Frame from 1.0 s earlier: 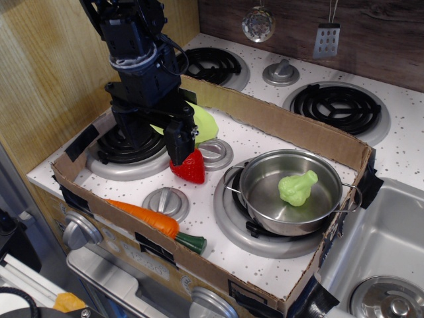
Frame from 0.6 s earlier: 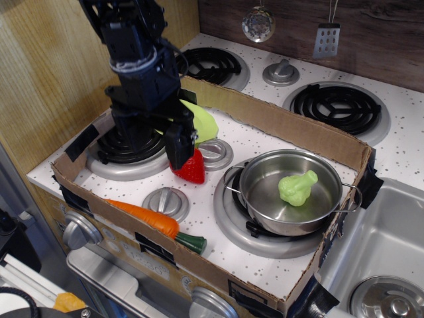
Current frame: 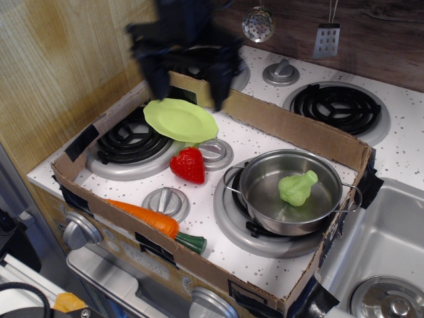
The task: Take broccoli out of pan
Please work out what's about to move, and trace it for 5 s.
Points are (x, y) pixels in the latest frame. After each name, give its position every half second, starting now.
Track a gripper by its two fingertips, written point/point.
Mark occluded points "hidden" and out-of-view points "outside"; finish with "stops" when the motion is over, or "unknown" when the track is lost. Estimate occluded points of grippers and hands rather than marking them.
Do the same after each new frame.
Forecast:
green toy broccoli: (297, 188) (297, 188) (297, 188) (292, 189) (287, 190) (286, 190) (288, 179) (274, 145) (227, 89) (217, 104) (229, 119)
black robot gripper: (160, 100)/(218, 111) (244, 116)/(305, 125) (268, 151)/(329, 162) (257, 165)/(315, 173) (257, 180)/(314, 184) (266, 196)/(319, 199) (268, 191)/(308, 194) (252, 156)/(292, 161) (206, 99)/(243, 105) (201, 112)/(230, 120) (214, 126)/(241, 133)

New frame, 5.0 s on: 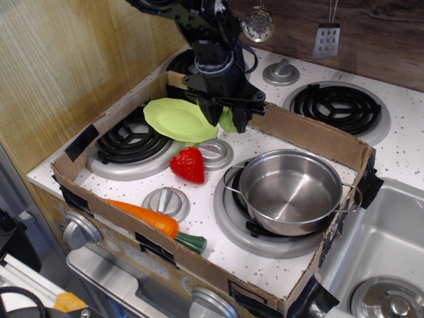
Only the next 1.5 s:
green toy broccoli: (229, 119) (230, 122) (232, 125) (233, 127)
black robot gripper: (214, 126)/(241, 133) (216, 109)/(251, 118) (218, 93)/(260, 104) (219, 79)/(268, 93)

